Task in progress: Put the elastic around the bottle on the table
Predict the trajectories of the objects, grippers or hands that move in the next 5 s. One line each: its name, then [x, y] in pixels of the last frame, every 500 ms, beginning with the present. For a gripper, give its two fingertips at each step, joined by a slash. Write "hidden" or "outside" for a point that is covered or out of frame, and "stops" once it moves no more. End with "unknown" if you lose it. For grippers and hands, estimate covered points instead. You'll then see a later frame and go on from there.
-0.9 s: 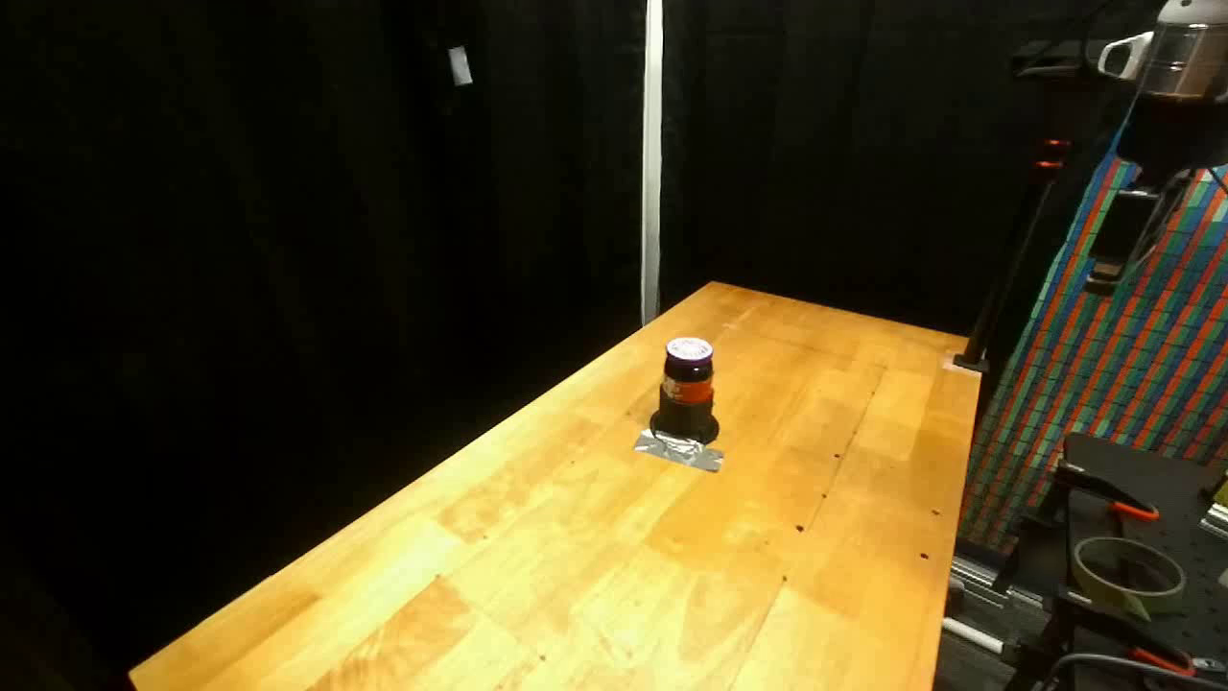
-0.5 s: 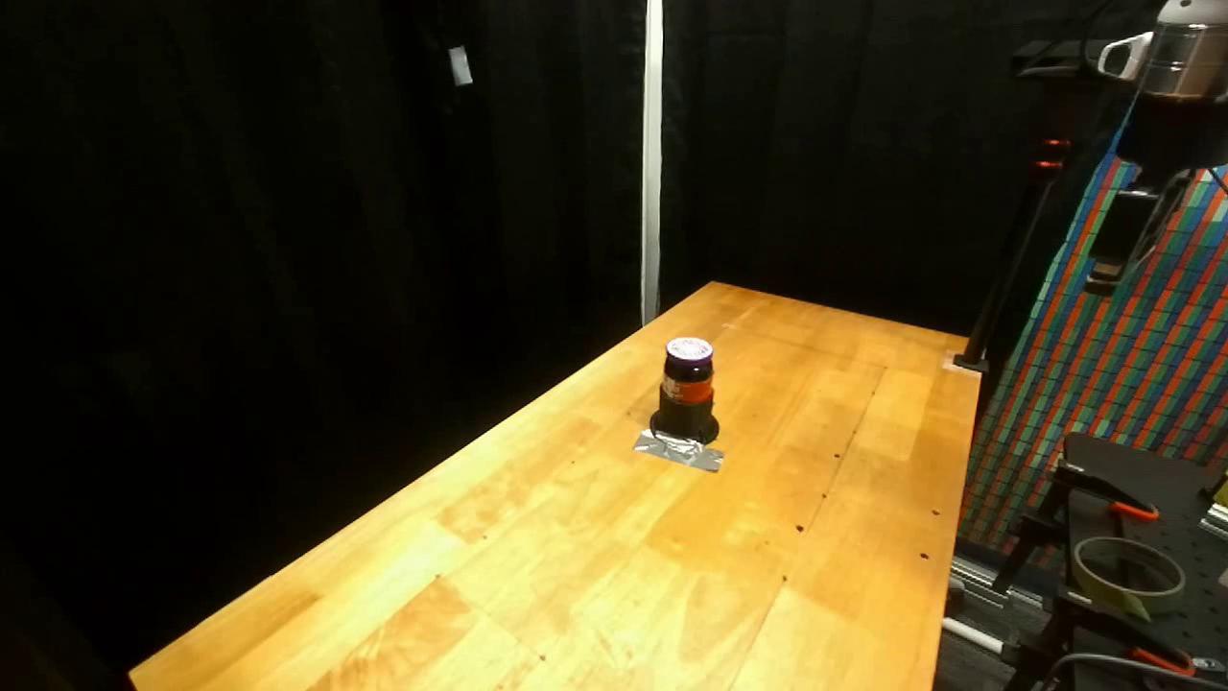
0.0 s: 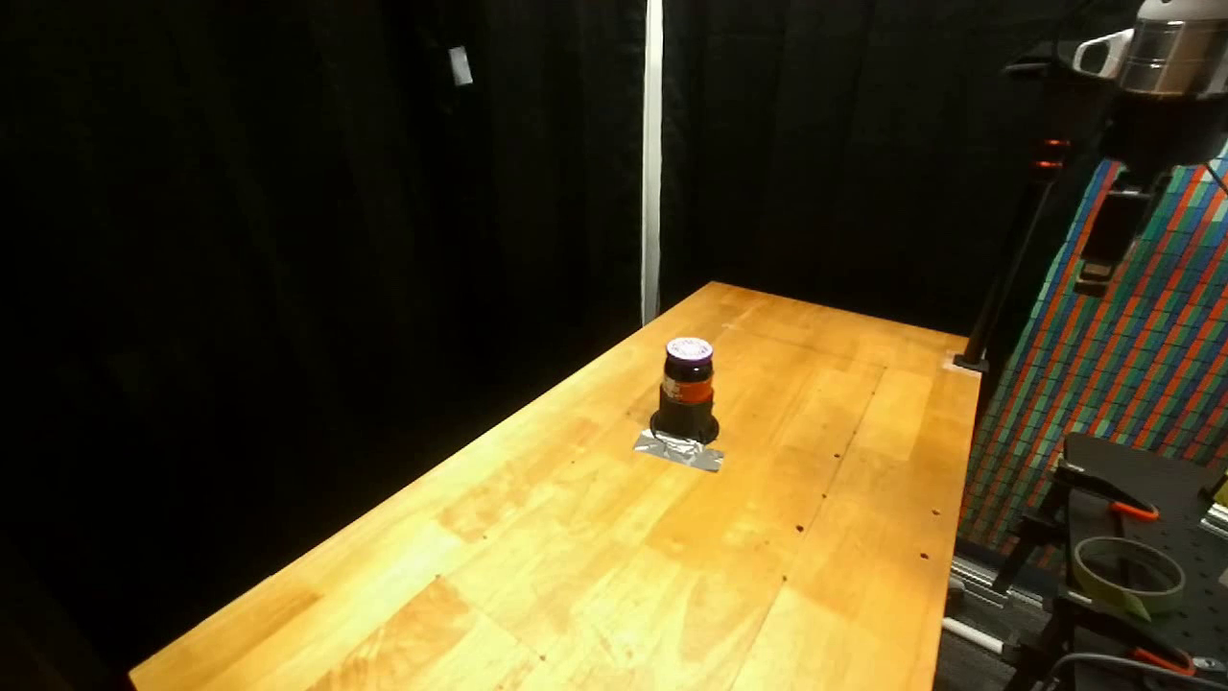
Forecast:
white elastic band: [1090, 284] [971, 342] [867, 341] [764, 337] [688, 337] [685, 346] [680, 347] [684, 351] [690, 357] [701, 363] [706, 373]
gripper: [1110, 252]/[1086, 290] [972, 291]/[973, 341] [824, 317]/[809, 367] [727, 321]/[697, 362] [705, 326]/[672, 363] [702, 332]/[669, 367] [697, 334]/[663, 368] [696, 335]/[659, 367] [705, 351]/[669, 382] [728, 352]/[693, 384] [746, 370]/[725, 391]

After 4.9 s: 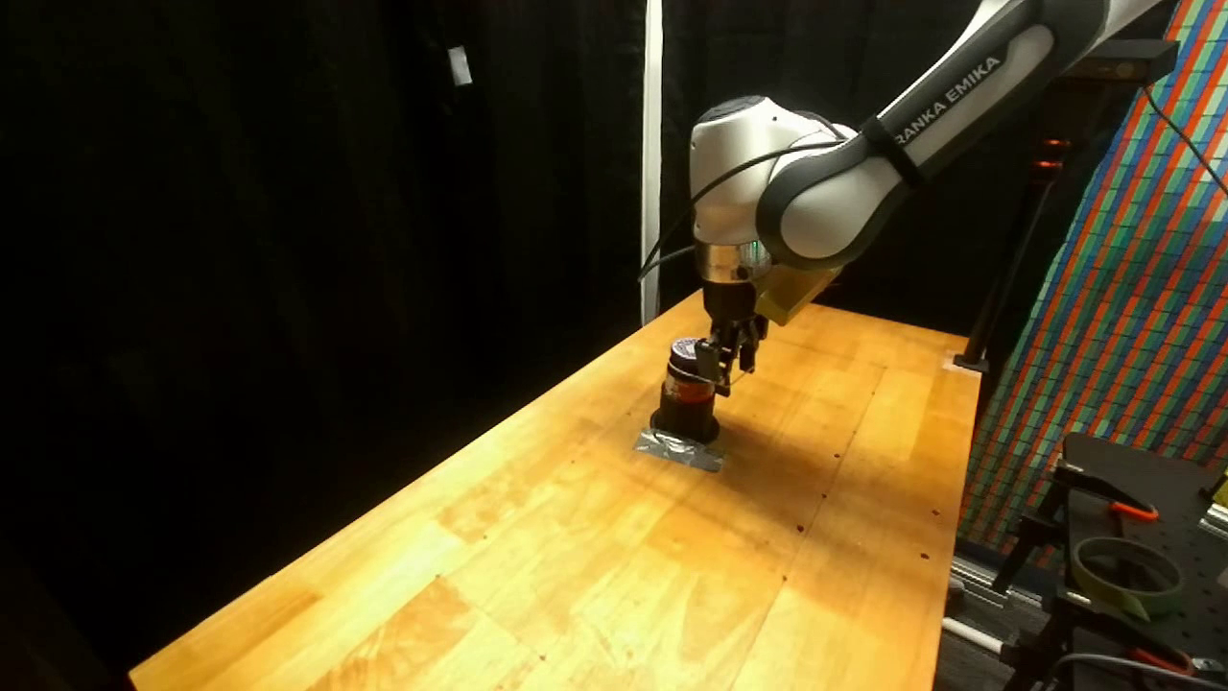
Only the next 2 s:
gripper: [747, 368]/[723, 392] [733, 369]/[727, 373] [737, 353]/[732, 355] [742, 368]/[737, 369] [724, 362]/[719, 364]

